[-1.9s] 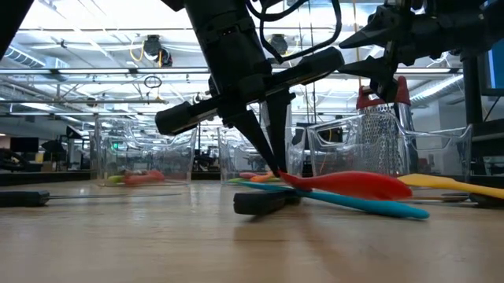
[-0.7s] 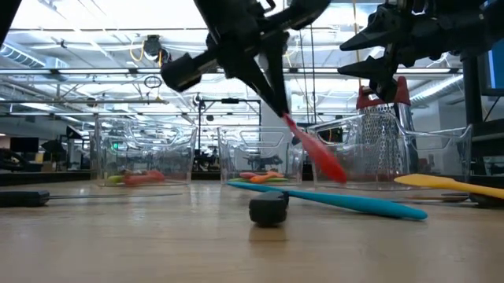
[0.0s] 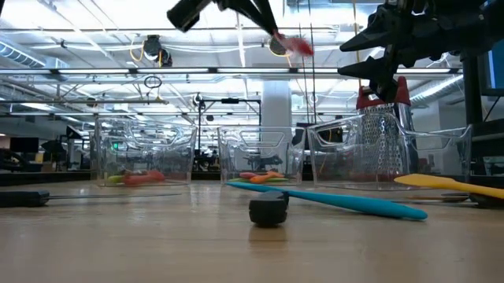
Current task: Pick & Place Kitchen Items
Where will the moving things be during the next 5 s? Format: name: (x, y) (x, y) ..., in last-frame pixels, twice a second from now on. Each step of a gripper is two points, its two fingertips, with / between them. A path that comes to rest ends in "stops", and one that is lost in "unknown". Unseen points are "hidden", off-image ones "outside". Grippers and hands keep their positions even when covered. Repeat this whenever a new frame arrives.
red silicone spatula: (295, 44) hidden (307, 2) (269, 66) (265, 94) (261, 122) (259, 142) (256, 156) (254, 169) stops
robot's left gripper: (276, 33)/(276, 33) outside outside (264, 44)/(264, 44) (249, 68)/(249, 68) (258, 99)/(258, 99) (264, 129)/(264, 129) (264, 152)/(264, 152) (262, 153)/(265, 151) (265, 145)/(278, 133) (275, 85)/(288, 65)

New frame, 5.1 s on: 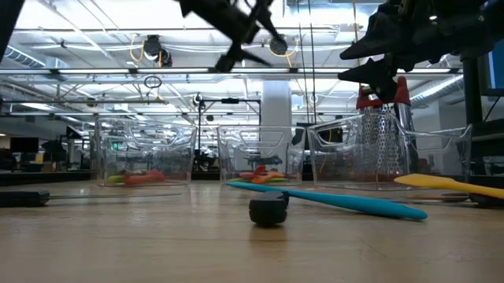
black-handled knife: (63, 197) (63, 197) (63, 197) (63, 197) (63, 197) (63, 197) (63, 197) (64, 197) (68, 197) (78, 178) (101, 91)
robot's left gripper: (274, 70)/(287, 49) (240, 28)/(262, 2) (168, 22)/outside (89, 37)/(95, 26) (75, 20)/(66, 6) (41, 91)/(27, 85) outside outside outside outside (26, 119)/(23, 112)

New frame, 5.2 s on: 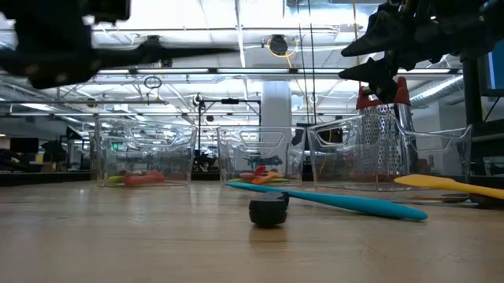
black-handled knife: (110, 57) hidden hidden hidden (256, 11) (280, 23) (321, 44) (345, 54) (347, 48) (348, 43) (346, 33)
robot's left gripper: (92, 68)/(91, 58) outside outside outside (243, 19)/(244, 12) (264, 30)/(266, 24) (322, 50)/(326, 45) (341, 69)/(345, 65) (352, 51)/(356, 47) (344, 52)/(348, 48) (343, 39)/(348, 36)
robot's right gripper: (342, 55)/(340, 74) (342, 55)/(340, 74) (342, 55)/(340, 74) (335, 20)/(331, 42) outside/(332, 1) outside/(364, 5) outside outside (393, 11)/(384, 31) (376, 20)/(369, 46) (352, 19)/(349, 47)

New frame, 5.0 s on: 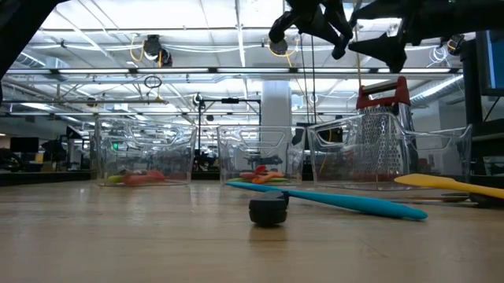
black-handled knife: (346, 33) (345, 28) (349, 26) (351, 24) (352, 27) (354, 33) (357, 39) (365, 48) (364, 63) (359, 76) (362, 84)
robot's left gripper: (343, 39)/(348, 36) (343, 35)/(348, 32) (348, 32)/(352, 29) (351, 28)/(355, 25) (350, 28)/(355, 25) (342, 39)/(362, 25) (328, 54)/(355, 40) (317, 65)/(342, 55) (283, 92)/(302, 92) (287, 108)/(296, 105) (288, 109)/(294, 104)
robot's right gripper: (352, 19)/(349, 47) (342, 17)/(342, 44) (341, 22)/(344, 47) (337, 33)/(339, 51) (337, 32)/(337, 38) (337, 40)/(338, 43) (341, 43)/(341, 46) (350, 51)/(351, 55) (353, 62)/(354, 65) (351, 82)/(352, 85) (351, 92)/(353, 96)

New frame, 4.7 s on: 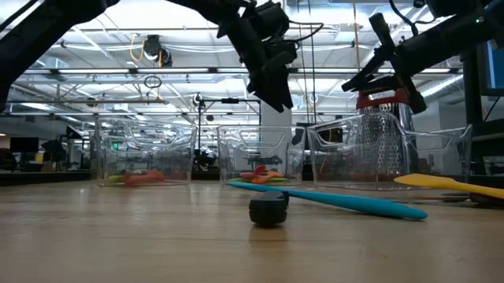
black-handled knife: (358, 80) (365, 86) (376, 94) (384, 101) (386, 111) (388, 123) (387, 139) (383, 159) (379, 179) (378, 183) (378, 183)
robot's left gripper: (284, 111)/(292, 108) (288, 108)/(294, 102) (285, 89)/(294, 83) (262, 75)/(272, 66) (225, 69)/(234, 58) (225, 73)/(233, 62) (224, 73)/(233, 63) (224, 73)/(233, 63) (224, 75)/(233, 64) (226, 74)/(234, 62) (231, 68)/(238, 54)
robot's right gripper: (350, 86)/(352, 89) (352, 94)/(353, 97) (362, 105)/(365, 108) (376, 115)/(379, 117) (381, 129)/(385, 132) (382, 140)/(386, 142) (384, 145)/(388, 148) (380, 142)/(391, 149) (371, 134)/(380, 140) (374, 100)/(374, 101) (406, 57)/(406, 57)

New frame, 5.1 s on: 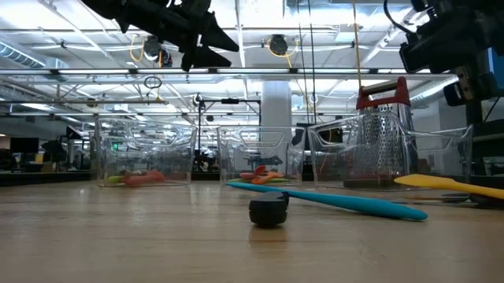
robot's left gripper: (232, 65)/(240, 50) (241, 45)/(249, 23) (234, 27)/outside (234, 8)/outside (281, 20)/outside (278, 62)/(320, 29) (281, 65)/(320, 32) (316, 69)/(350, 33) (318, 127)/(364, 98) (324, 144)/(366, 118) (307, 162)/(353, 139)
robot's right gripper: (412, 53)/(412, 53) (422, 39)/(422, 39) (413, 48)/(413, 48) (420, 56)/(419, 56) stops

